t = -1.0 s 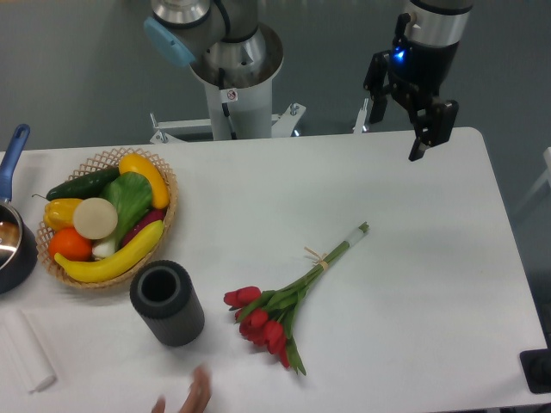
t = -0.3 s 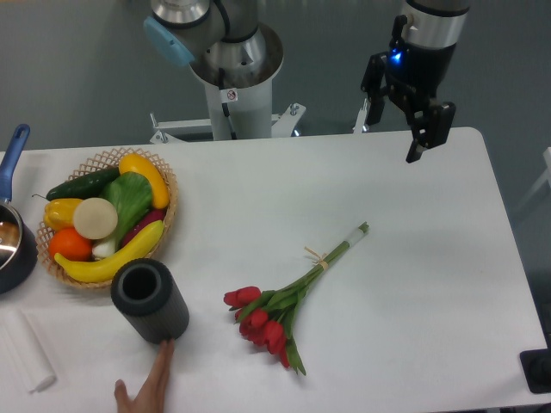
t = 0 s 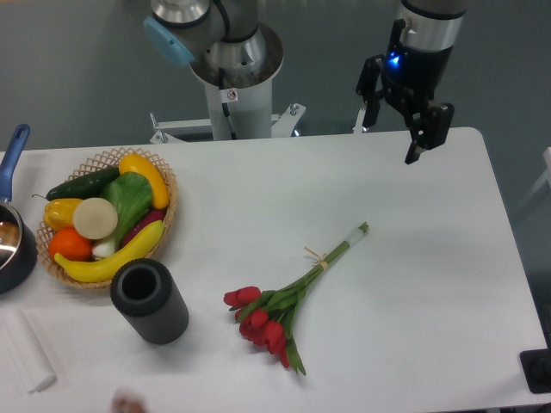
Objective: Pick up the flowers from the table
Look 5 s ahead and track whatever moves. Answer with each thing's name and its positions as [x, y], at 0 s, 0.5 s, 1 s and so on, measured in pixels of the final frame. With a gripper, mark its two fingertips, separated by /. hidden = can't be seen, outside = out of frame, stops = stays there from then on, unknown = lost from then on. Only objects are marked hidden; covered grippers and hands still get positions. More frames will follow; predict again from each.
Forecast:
gripper: [408, 160]/[369, 127] [394, 178]/[348, 148] [360, 221]/[314, 193] [339, 255]/[294, 227] [320, 277]/[279, 248] [317, 293]/[279, 264] [311, 303]/[275, 274] [309, 310]/[273, 281] [305, 309]/[269, 281] [296, 307]/[271, 286] [296, 302]/[278, 288]

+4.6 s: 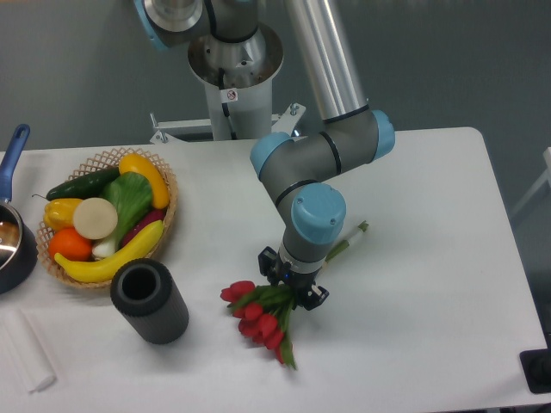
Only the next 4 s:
red tulip bouquet: [283, 297] [288, 298] [292, 299] [297, 300] [295, 293] [297, 258] [306, 225] stops
gripper: [296, 305]/[273, 288] [298, 302]/[282, 290] [302, 303]/[286, 291] [312, 301]/[294, 289] [319, 303]/[296, 290] [301, 275]/[275, 259] [322, 247]/[294, 230] [318, 247]/[291, 231] [317, 248]/[290, 231]

